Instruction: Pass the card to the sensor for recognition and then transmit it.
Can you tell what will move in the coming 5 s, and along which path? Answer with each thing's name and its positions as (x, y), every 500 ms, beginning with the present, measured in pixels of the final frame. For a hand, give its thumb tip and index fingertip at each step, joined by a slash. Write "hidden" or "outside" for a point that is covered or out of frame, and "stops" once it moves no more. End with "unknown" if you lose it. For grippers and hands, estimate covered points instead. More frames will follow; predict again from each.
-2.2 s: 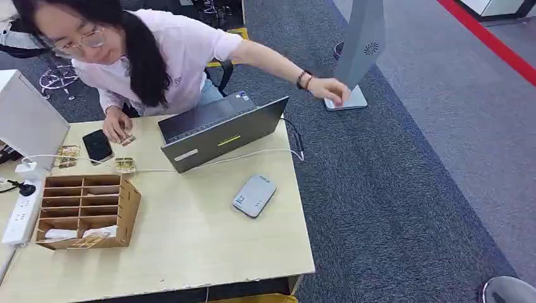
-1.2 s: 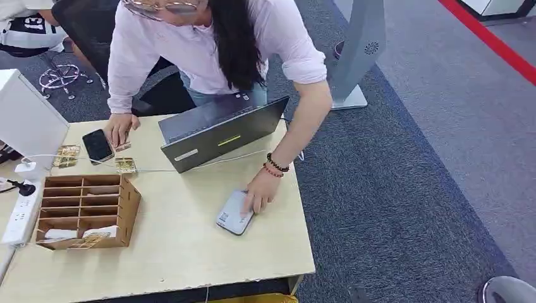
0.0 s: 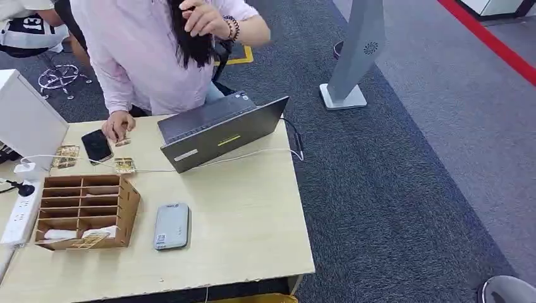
gold patterned card: (122, 141) (121, 138) (120, 134) (101, 156) (82, 177) (73, 166) (66, 146) (61, 134) (56, 128) (72, 133) (141, 156)
gold patterned card: (125, 165) (125, 165) (125, 165) (125, 165) (125, 165) (125, 165) (125, 165) (125, 165) (125, 165) (127, 160) (135, 139)
human hand on the left: (130, 130)/(121, 139) (124, 128)/(122, 136) (117, 126)/(122, 133) (98, 147)/(96, 154) (79, 167)/(71, 174) (70, 158)/(61, 164) (62, 140)/(55, 147) (57, 128)/(52, 135) (76, 132)/(71, 138) (123, 152)/(118, 157) (137, 135)/(135, 143)
human hand on the right: (184, 14)/(180, 7) (185, 59)/(185, 57) (186, 103)/(190, 107) (188, 104)/(193, 107) stops
five-fingered robot hand: outside outside (15, 275)/(0, 259) (48, 234)/(14, 210) (81, 192)/(28, 160) (80, 171)/(33, 129) (71, 155)/(35, 102) (64, 143)/(46, 99) (55, 131)/(55, 122) (72, 137)/(72, 129) (148, 160)/(150, 151)

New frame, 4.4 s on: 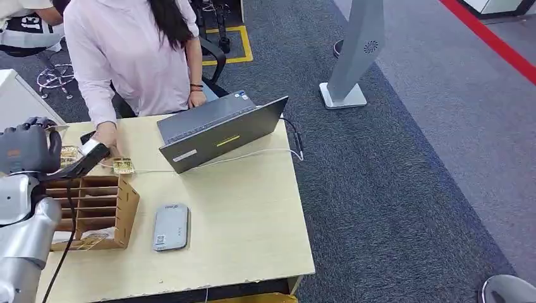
dark grey laptop: (219, 131) (219, 131) (221, 132) (234, 145) (239, 145) (238, 137) (237, 133) (229, 122) (225, 117) stops
gold patterned card: (56, 127) (134, 156) (167, 158) hidden hidden (197, 213) (177, 231) hidden hidden (172, 211) (125, 170)
gold patterned card: (125, 165) (136, 139) (131, 141) (163, 130) (175, 125) (175, 124) (173, 122) (172, 119) (168, 118) (166, 119) (135, 138)
gold patterned card: (87, 241) hidden hidden (87, 280) (87, 280) (87, 280) (87, 280) (87, 280) (87, 280) (87, 280) hidden
human hand on the left: (120, 157)/(113, 161) (138, 135)/(137, 143) (134, 137)/(126, 143) (160, 125)/(158, 138) (171, 120)/(170, 136) (172, 119)/(169, 135) (170, 117)/(169, 134) (168, 114)/(167, 131) (163, 113)/(165, 129) (162, 114)/(164, 130) (123, 124)/(119, 133)
human hand on the right: (189, 105)/(196, 107) (189, 105)/(196, 107) (192, 105)/(198, 108) (223, 96)/(234, 98) (234, 89)/(245, 91) (231, 83)/(239, 86) (272, 94)/(283, 101) (280, 88)/(289, 89) (271, 83)/(281, 86) (246, 85)/(257, 88) (228, 88)/(235, 91)
five-fingered robot hand: (54, 131)/(54, 123) (142, 160)/(145, 151) (171, 162)/(173, 152) (188, 188)/(190, 179) (194, 204)/(197, 195) (194, 213)/(197, 203) (178, 234)/(180, 224) (163, 229)/(164, 219) (165, 220)/(165, 211) (172, 214)/(172, 205) (131, 172)/(130, 163)

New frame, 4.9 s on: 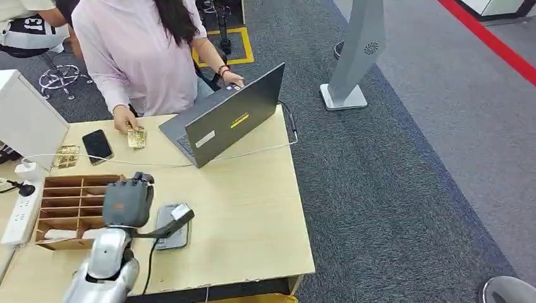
gold patterned card: (143, 186) (52, 105) (87, 111) (114, 121) (130, 136) (137, 141) stops
gold patterned card: (137, 137) (126, 142) stops
human hand on the left: (137, 129)/(130, 133) (69, 106)/(78, 131) (90, 110)/(98, 124) (104, 89)/(110, 93) (107, 31)/(110, 27) (103, 1)/(109, 0) (138, 104)/(137, 110) (149, 120)/(145, 126) stops
human hand on the right: (237, 85)/(244, 88) (193, 103)/(199, 105) (195, 102)/(200, 104) (196, 102)/(201, 104) outside outside outside outside outside outside outside
five-fingered robot hand: (151, 188)/(151, 179) (50, 109)/(47, 99) (59, 122)/(47, 87) (74, 158)/(59, 108) (97, 229)/(86, 180) (81, 257)/(71, 207) (79, 259)/(69, 210) (60, 255)/(44, 207) (59, 258)/(39, 210) (49, 259)/(29, 212) (53, 257)/(32, 210)

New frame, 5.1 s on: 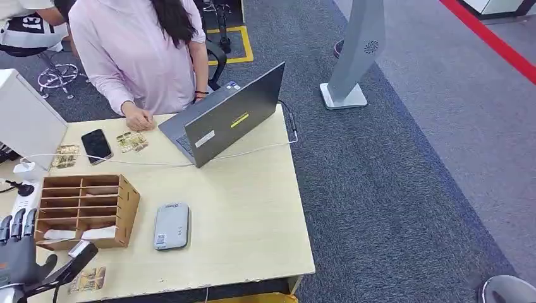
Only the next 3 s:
gold patterned card: (50, 241) (50, 241) (55, 233) (57, 235) (61, 200) (44, 141) (15, 85)
human hand on the left: (152, 121)/(149, 126) (152, 121)/(149, 126) (152, 121)/(149, 126) (153, 121)/(152, 126) (149, 122)/(149, 127) (112, 117)/(110, 127) (60, 109)/(54, 126)
five-fingered robot hand: (54, 256)/(33, 210) (61, 246)/(41, 201) (55, 234)/(55, 224) (59, 237)/(65, 230) (60, 198)/(64, 189) (40, 138)/(41, 129) (8, 84)/(8, 75)

